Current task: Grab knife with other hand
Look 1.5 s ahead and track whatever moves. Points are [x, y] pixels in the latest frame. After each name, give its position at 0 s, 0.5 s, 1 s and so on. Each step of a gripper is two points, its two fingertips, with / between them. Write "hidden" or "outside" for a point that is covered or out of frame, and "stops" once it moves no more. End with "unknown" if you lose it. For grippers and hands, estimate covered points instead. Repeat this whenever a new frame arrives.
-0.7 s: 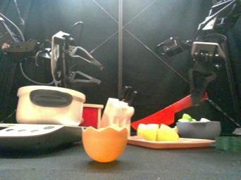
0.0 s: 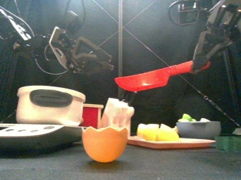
red plastic knife: [158, 77] [157, 76] [158, 82] [159, 87]
left gripper: [111, 58]/[113, 68] [125, 78]/[121, 85] [126, 85]/[124, 88] [125, 87]/[124, 90]
right gripper: [194, 73]/[198, 70] [192, 73]/[195, 70] [192, 78]/[195, 75] [196, 87]/[198, 84]

